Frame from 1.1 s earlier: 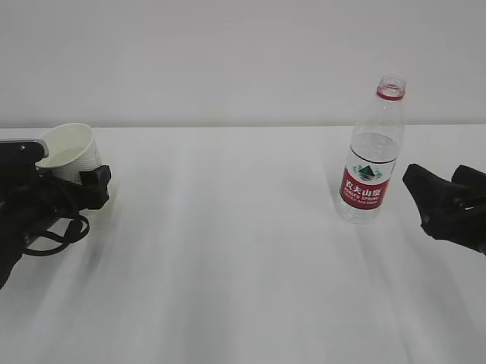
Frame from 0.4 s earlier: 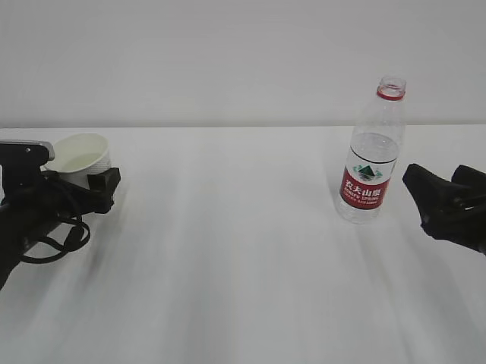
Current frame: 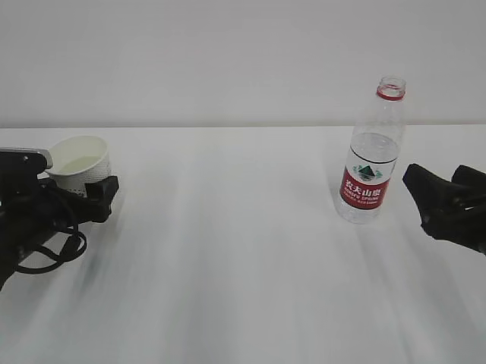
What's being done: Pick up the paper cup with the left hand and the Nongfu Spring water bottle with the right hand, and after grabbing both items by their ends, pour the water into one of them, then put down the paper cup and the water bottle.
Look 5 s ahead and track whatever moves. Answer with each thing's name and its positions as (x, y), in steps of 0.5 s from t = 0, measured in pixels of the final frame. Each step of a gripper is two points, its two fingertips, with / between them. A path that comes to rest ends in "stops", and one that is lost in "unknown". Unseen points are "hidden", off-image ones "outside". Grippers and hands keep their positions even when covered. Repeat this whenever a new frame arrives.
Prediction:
robot's left gripper: (72, 181)/(114, 182) (70, 198)/(113, 201) (66, 198)/(109, 199) (56, 231)/(98, 231) (41, 240)/(81, 238) (47, 240)/(85, 242) (47, 244)/(84, 246) (51, 234)/(87, 233) (73, 223)/(108, 224) (57, 196)/(95, 197) (14, 163)/(58, 164)
robot's right gripper: (411, 177)/(452, 177) (411, 177)/(452, 177) (411, 177)/(452, 177) (411, 177)/(452, 177) (407, 186)/(449, 185) (395, 216)/(435, 211) (395, 179)/(437, 174) (397, 137)/(441, 131) (417, 94)/(465, 87) (432, 68)/(482, 61) (451, 62)/outside

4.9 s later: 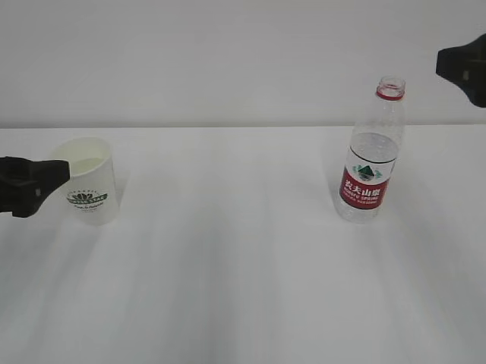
robot's left gripper: (21, 167)/(63, 169) outside/(44, 155) outside outside outside stops
robot's right gripper: (444, 66)/outside outside outside outside outside stops

